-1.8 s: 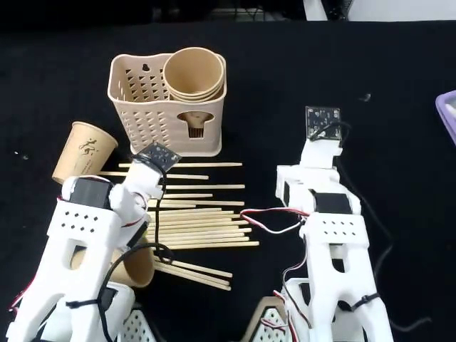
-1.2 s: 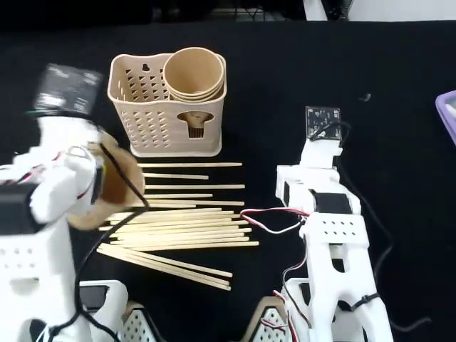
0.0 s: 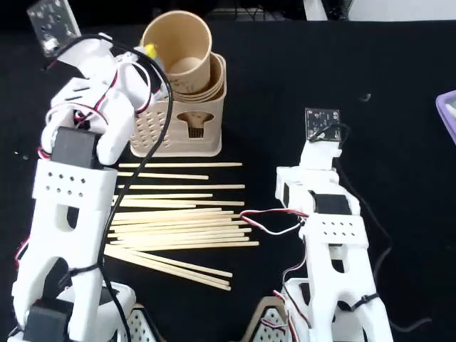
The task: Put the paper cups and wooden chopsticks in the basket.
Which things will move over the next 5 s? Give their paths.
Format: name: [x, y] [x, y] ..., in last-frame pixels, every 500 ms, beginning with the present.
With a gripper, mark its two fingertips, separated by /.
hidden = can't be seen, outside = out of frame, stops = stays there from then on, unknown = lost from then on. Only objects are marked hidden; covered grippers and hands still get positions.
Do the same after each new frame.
brown paper cup: [178, 52] [192, 77] stops
brown paper cup: hidden hidden [84, 157] [84, 157] [79, 153] [66, 143] [53, 134] [132, 51] [162, 47] [179, 63] [193, 76]
left gripper: [152, 45]/[145, 47] [172, 48]/[142, 54] [48, 53]/[14, 63] [80, 85]/[53, 95] [87, 105]/[68, 113] [58, 106]/[46, 111] [30, 107]/[24, 108] [98, 19]/[91, 20] [133, 6]/[118, 10] [159, 12]/[137, 19] [160, 30]/[130, 38]

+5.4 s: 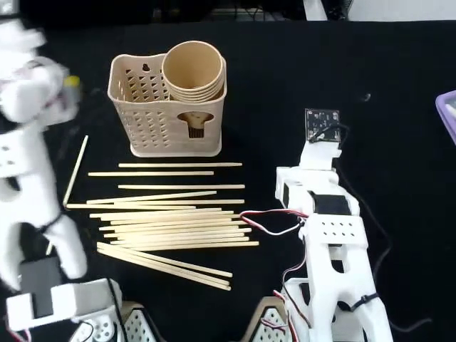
wooden chopstick: [68, 194] [68, 194] [69, 194] [70, 194] [60, 192] [34, 190] [1, 190] [44, 209] [93, 241] [146, 280] [147, 263]
left gripper: [76, 80]/[47, 87] [73, 124]/[47, 127] [71, 169]/[47, 166] [72, 189]/[48, 183] [68, 188]/[50, 184] [43, 187]/[32, 184] [5, 187]/[0, 184] [47, 212]/[42, 205] [92, 245]/[88, 237] [139, 283]/[138, 276] [143, 272]/[140, 260]

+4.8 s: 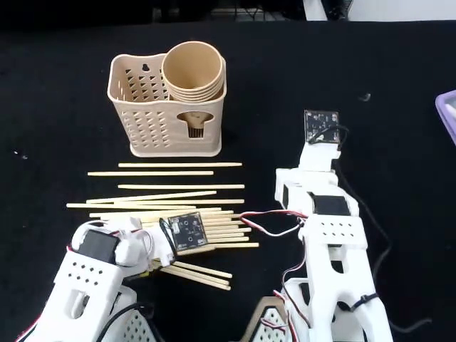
wooden chopstick: [147, 262] [148, 264] [148, 264] [149, 260] [150, 248] [150, 234] [150, 227] [150, 226] [151, 228] stops
wooden chopstick: [165, 260] [165, 260] [165, 260] [164, 258] [162, 249] [158, 235] [155, 228] [155, 227] [155, 229] stops
wooden chopstick: [164, 265] [164, 265] [164, 265] [163, 263] [161, 253] [158, 239] [157, 231] [157, 230] [158, 233] [161, 237] [164, 239]
wooden chopstick: [164, 270] [164, 270] [164, 270] [163, 267] [162, 259] stops
wooden chopstick: [177, 233] [177, 233] [177, 233] [177, 233] [177, 234] [178, 236] [178, 240] [178, 243] stops
left gripper: [142, 271]/[140, 261] [144, 274]/[140, 259] [155, 285]/[142, 255] [159, 276]/[147, 248] [155, 262]/[146, 241] [150, 247]/[143, 232] [146, 239]/[141, 229] [148, 238]/[141, 227] [150, 240]/[140, 226] [149, 242]/[141, 229] [148, 244]/[141, 231]

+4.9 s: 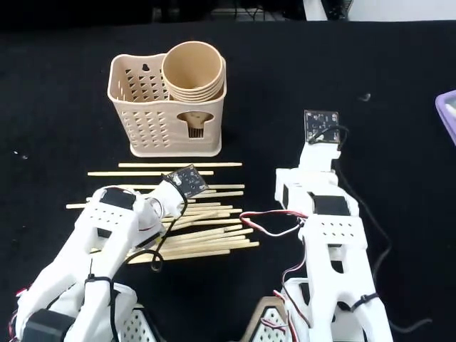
left gripper: [147, 244]/[141, 231] [150, 245]/[141, 230] [153, 246]/[141, 229] stops

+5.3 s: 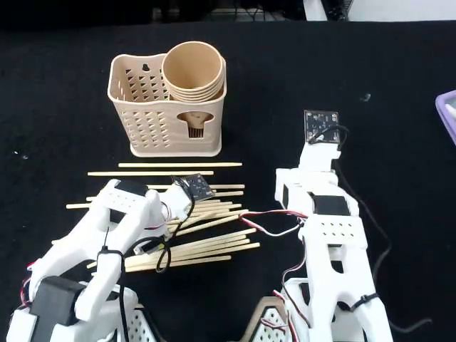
wooden chopstick: [148, 222] [146, 217] [146, 217] [146, 217] [146, 217] [146, 217] [146, 217] [146, 217] [146, 217] [146, 217] [149, 212]
wooden chopstick: [162, 241] [162, 232] [147, 177] [115, 109] [95, 54] [122, 55] [142, 84] [154, 100] stops
wooden chopstick: [165, 234] [164, 232] [148, 179] [116, 111] [96, 55] [123, 57] [133, 86] [138, 103] stops
wooden chopstick: [162, 266] [162, 268] [162, 268] [162, 268] [162, 268] [162, 268] [162, 268] [162, 268] [162, 268] [162, 267] [171, 244]
wooden chopstick: [179, 252] [179, 252] [179, 252] [179, 252] [179, 252] [179, 252] [179, 252] [179, 252] [179, 252] [178, 254] [179, 242]
left gripper: [152, 246]/[147, 237] [150, 242]/[146, 234] [144, 183]/[140, 176] [114, 101]/[106, 100] [96, 36]/[85, 39] [128, 43]/[116, 45] [89, 73]/[49, 74] [63, 147]/[22, 157] [68, 188]/[41, 206] stops
right gripper: [301, 194]/[311, 194] [301, 194]/[311, 194] [301, 194]/[311, 194] [301, 194]/[311, 194] [301, 194]/[311, 194] [301, 194]/[311, 194] [302, 193]/[312, 193] [265, 203]/[277, 199] [209, 249]/[222, 229] [190, 263]/[198, 243] [189, 251]/[193, 241]

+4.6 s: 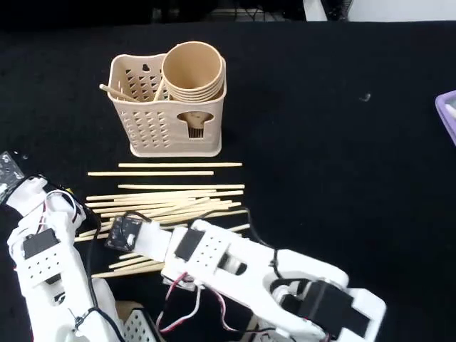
wooden chopstick: [146, 217] [150, 210] stops
wooden chopstick: [162, 266] [173, 238] [179, 232] [163, 207] [137, 110] [131, 31] [123, 45] [132, 88] [135, 103] stops
wooden chopstick: [178, 254] [179, 239] [184, 233] [174, 211] [148, 121] [133, 44] [127, 55] [133, 92] [136, 105] stops
wooden chopstick: [177, 252] [175, 251] [177, 250] [177, 250] [177, 250] [177, 250] [177, 250] [177, 250] [177, 250] [177, 249] [178, 243]
wooden chopstick: [193, 256] [192, 254] [192, 254] [192, 254] [192, 254] [192, 254] [192, 254] [192, 254] [192, 254] [192, 253] [192, 247]
right gripper: [187, 264]/[195, 244] [189, 248]/[193, 241] [192, 243]/[197, 236] [177, 217]/[182, 209] [135, 113]/[144, 107] [124, 26]/[137, 24] [114, 29]/[129, 27] [124, 50]/[157, 49] [165, 157]/[194, 142] [193, 263]/[204, 238] [192, 254]/[199, 237]

